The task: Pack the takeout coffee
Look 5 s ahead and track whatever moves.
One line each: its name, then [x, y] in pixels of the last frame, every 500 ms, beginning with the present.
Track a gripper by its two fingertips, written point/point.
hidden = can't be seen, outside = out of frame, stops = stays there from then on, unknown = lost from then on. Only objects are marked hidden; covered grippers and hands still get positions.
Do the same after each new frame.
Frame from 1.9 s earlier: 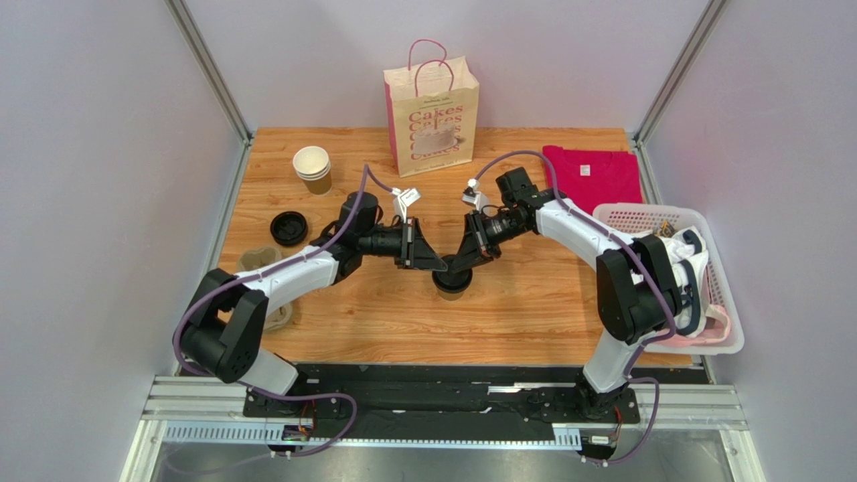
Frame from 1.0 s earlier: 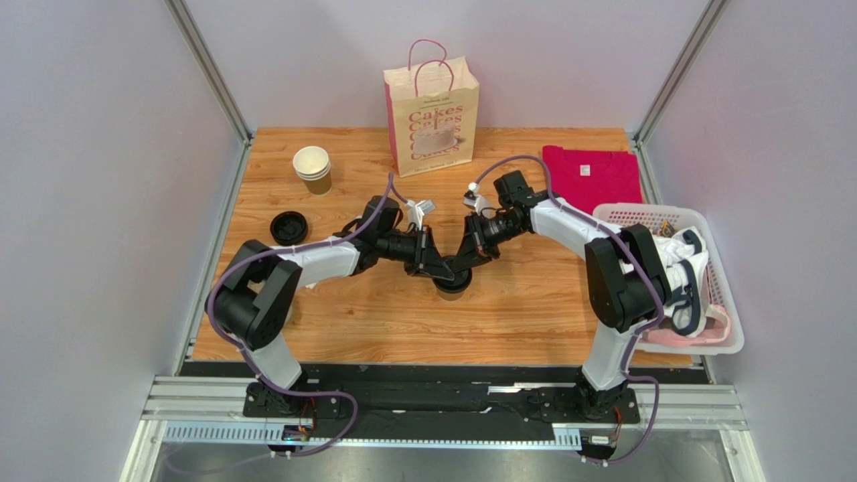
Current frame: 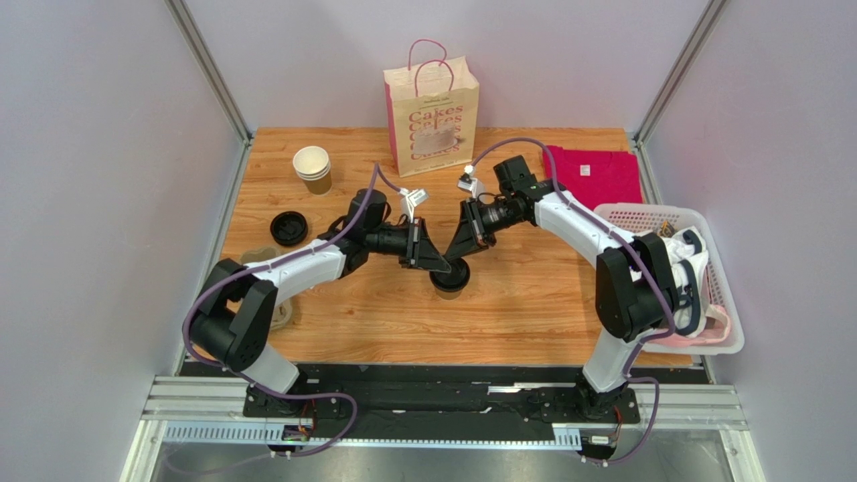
coffee cup with black lid: [450, 278] [450, 272] [447, 255] stops
robot's left gripper: [451, 269]/[451, 269] [451, 284]/[451, 284] [450, 289]/[450, 289] [438, 242]/[444, 246] [443, 260]/[446, 263] [446, 257]/[448, 259] [450, 250]/[451, 251] [449, 256]/[449, 256] [452, 241]/[453, 241] [436, 275]/[436, 275] [447, 238]/[448, 238]
robot's right gripper: [446, 257]/[446, 257] [448, 273]/[449, 274] [448, 280]/[449, 280] [447, 239]/[448, 239] [449, 247]/[450, 247] stops

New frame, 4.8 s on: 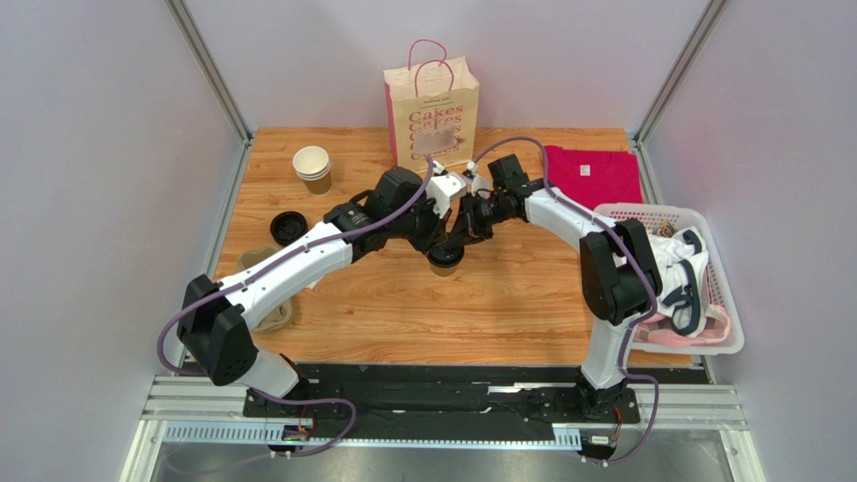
coffee cup with black lid: [446, 258] [445, 258] [443, 257] [443, 257] [443, 257] [440, 257] [427, 247] [401, 230] [382, 218] stops
robot's left gripper: [445, 238]/[445, 238] [442, 252]/[442, 252] [434, 227]/[437, 229] [439, 227]/[447, 232] [418, 230]/[438, 238] [382, 224]/[404, 230] [361, 220]/[384, 221] [341, 217]/[364, 216] [318, 221]/[344, 217] [272, 234]/[300, 227] [269, 272]/[284, 271]
robot's right gripper: [445, 246]/[446, 246] [445, 246]/[446, 246] [442, 247]/[443, 247] [450, 230]/[454, 231] [456, 245]/[470, 248] [448, 257]/[462, 261] [434, 248]/[445, 253] [406, 228]/[417, 234] [386, 216]/[396, 223] [388, 210]/[404, 217] [403, 213]/[419, 216]

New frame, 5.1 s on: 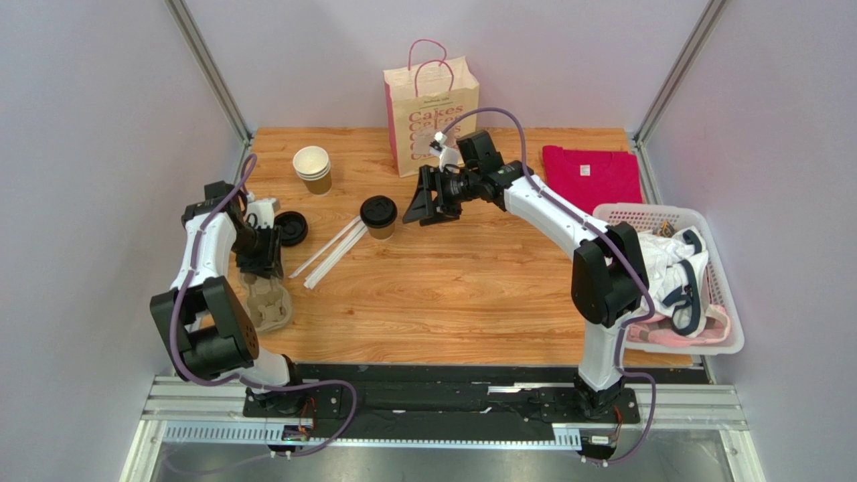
cardboard cup carrier: [265, 288] [265, 288] [264, 288] [252, 282] [255, 274] [308, 273] [348, 296] [348, 289] stops
robot's left gripper: [270, 277]/[282, 276] [271, 276]/[281, 276] [274, 278]/[276, 278] [262, 268]/[262, 268] [250, 245]/[250, 245] [333, 263]/[333, 263] [365, 301]/[365, 301] [362, 266]/[374, 293] [368, 97]/[388, 128] [414, 78]/[425, 107] [419, 106]/[419, 106]
robot's right gripper: [405, 219]/[420, 222] [404, 224]/[418, 227] [402, 222]/[415, 226] [399, 223]/[411, 227] [397, 223]/[410, 227] [426, 201]/[449, 206] [484, 156]/[512, 158] [495, 159]/[525, 161] [505, 168]/[536, 170] [512, 173]/[544, 173] [539, 158]/[572, 160]

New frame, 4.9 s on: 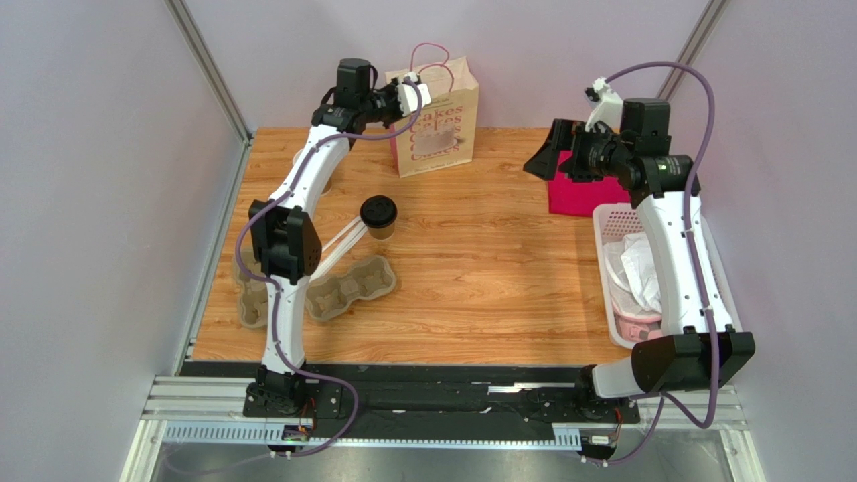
paper bag with pink handles: [433, 118] [478, 150] [519, 223] [517, 239] [520, 241] [520, 240] [511, 237] [505, 237] [493, 246] stops
robot's left gripper: [417, 103]/[418, 107] [458, 127]/[458, 127] [502, 194]/[502, 194] [501, 218]/[501, 218] [500, 227]/[500, 227] [503, 234]/[503, 234] [460, 215]/[475, 260] [365, 228]/[369, 264] [387, 246]/[374, 267] [395, 256]/[380, 271] [389, 264]/[384, 268]
robot's right gripper: [527, 166]/[560, 167] [572, 133]/[607, 135] [575, 144]/[604, 147] [571, 178]/[595, 180] [561, 200]/[582, 200] [579, 209]/[579, 209] [569, 201]/[569, 201] [547, 181]/[547, 181] [523, 189]/[523, 189] stops

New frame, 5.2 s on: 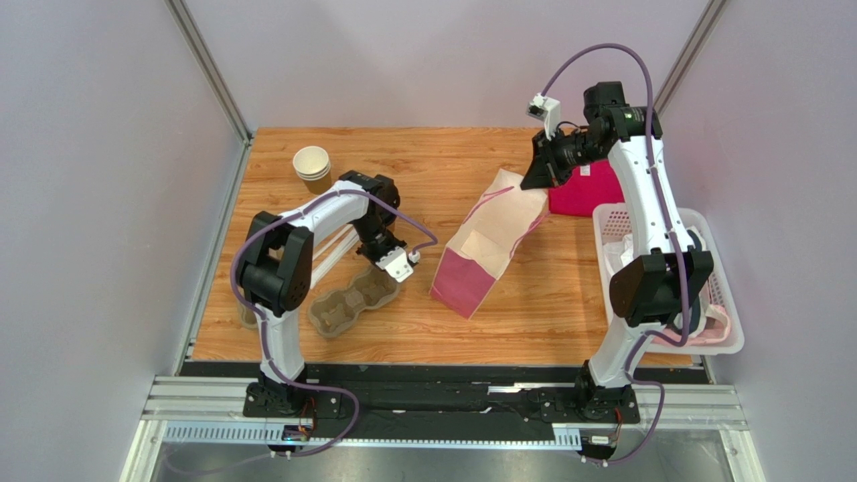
cardboard cup carrier: [355, 300] [378, 292] [381, 245] [396, 172] [432, 155] [459, 185] [468, 206] [474, 224] [478, 239] [469, 257] [464, 272]
paper bag with pink handles: [489, 244] [485, 242] [479, 245] [471, 254] [471, 247] [477, 233] [473, 240] [469, 251] [467, 258] [460, 264] [458, 275]
robot's left gripper: [387, 272]/[387, 272] [393, 251]/[393, 251] [367, 209]/[367, 209] [329, 109]/[329, 109] [371, 119]/[371, 119] [410, 152]/[410, 152] [443, 183]/[443, 183] [458, 199]/[458, 199] [469, 223]/[469, 223] [456, 234]/[456, 234] [450, 255]/[450, 255]
robot's right gripper: [523, 186]/[523, 186] [515, 183]/[515, 183] [504, 184]/[504, 184] [498, 192]/[498, 192] [506, 189]/[506, 189] [520, 185]/[520, 185] [510, 190]/[510, 190] [502, 195]/[502, 195] [489, 203]/[489, 203] [476, 208]/[476, 208] [470, 218]/[481, 198]

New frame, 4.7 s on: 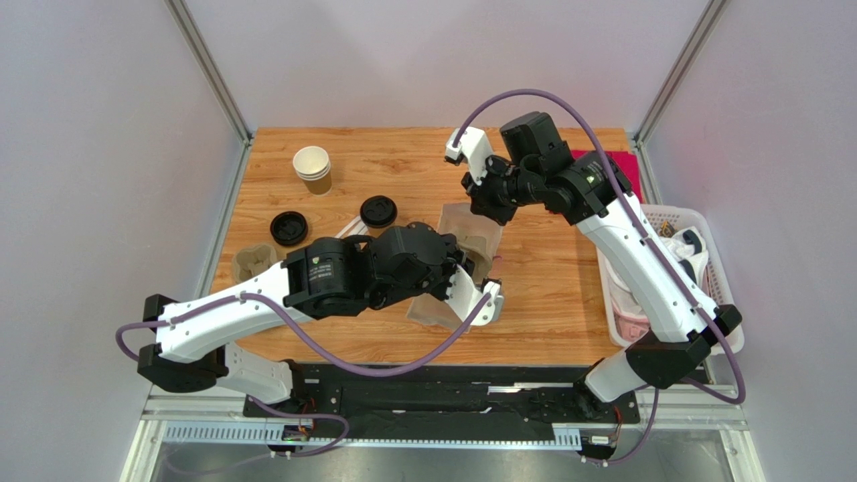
cardboard cup carrier: [465, 265] [463, 276] [462, 283] [462, 284] [457, 290] [452, 298] [453, 301] [455, 301] [458, 299] [462, 296] [466, 293]
paper bag with pink handles: [457, 268] [458, 279] [461, 285] [462, 287] [457, 287] [452, 287] [454, 289] [457, 295] [458, 296] [462, 294] [466, 290]
robot's left gripper: [454, 241]/[454, 241] [449, 257]/[449, 257] [449, 262]/[449, 262] [450, 265]/[450, 265] [450, 261]/[450, 261] [451, 260]/[451, 260] [448, 276]/[448, 276] [446, 275]/[446, 275] [451, 274]/[451, 274] [453, 280]/[453, 280] [459, 280]/[459, 280]
robot's right gripper: [475, 209]/[475, 209] [471, 222]/[486, 194] [481, 216]/[498, 189] [493, 224]/[507, 204] [489, 219]/[489, 219] [481, 224]/[481, 224] [479, 233]/[479, 233] [474, 233]/[474, 233] [472, 244]/[472, 244] [470, 251]/[470, 251] [468, 253]/[468, 253]

